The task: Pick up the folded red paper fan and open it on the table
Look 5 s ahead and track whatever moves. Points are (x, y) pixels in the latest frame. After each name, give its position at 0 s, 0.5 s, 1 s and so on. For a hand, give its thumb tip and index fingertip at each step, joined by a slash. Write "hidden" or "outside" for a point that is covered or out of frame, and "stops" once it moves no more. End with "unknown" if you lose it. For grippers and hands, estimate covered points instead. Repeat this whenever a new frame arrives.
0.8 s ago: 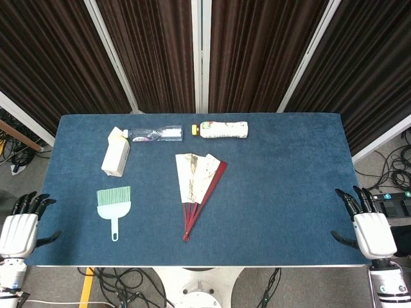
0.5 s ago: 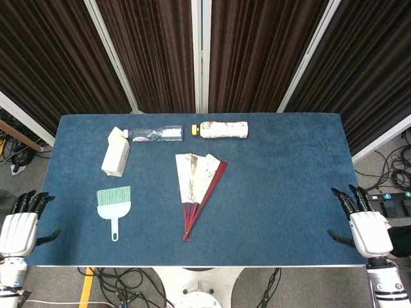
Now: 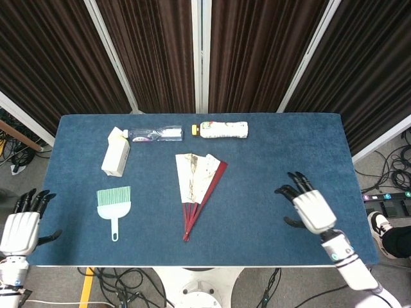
red paper folding fan: (198, 186) (198, 186) (197, 185) (194, 183) (194, 179) (201, 176) (202, 169) (190, 168) (184, 168) (181, 168) (191, 164)
left robot hand: (62, 230)/(57, 194) (60, 230)/(54, 194) (60, 231)/(54, 194) (61, 232)/(55, 195) (66, 228)/(59, 190) (87, 210)/(83, 170) (130, 195)/(129, 158) (169, 188)/(170, 155) (172, 180)/(171, 160) (172, 173)/(169, 164) (153, 174)/(151, 166)
right robot hand: (284, 218)/(275, 191) (229, 203)/(216, 186) (210, 198)/(201, 185) (198, 195)/(189, 185) (196, 190)/(187, 182) (205, 182)/(195, 173) (209, 171)/(202, 161) (195, 167)/(189, 158) (189, 167)/(182, 158) (186, 168)/(180, 159) (205, 172)/(198, 162)

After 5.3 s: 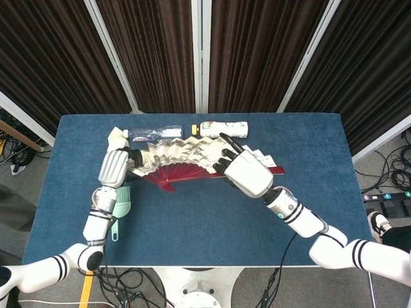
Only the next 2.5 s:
red paper folding fan: (197, 162) (210, 162) (218, 172) (221, 178) (224, 180) (222, 184)
left robot hand: (137, 176)/(139, 165) (138, 177)/(142, 165) (144, 180)/(147, 168) (152, 179)/(156, 162) (156, 182)/(164, 155) (138, 187)/(139, 145)
right robot hand: (225, 178)/(215, 167) (242, 185)/(235, 176) (257, 193)/(249, 185) (259, 198)/(251, 188) (264, 206)/(256, 179) (284, 211)/(275, 171)

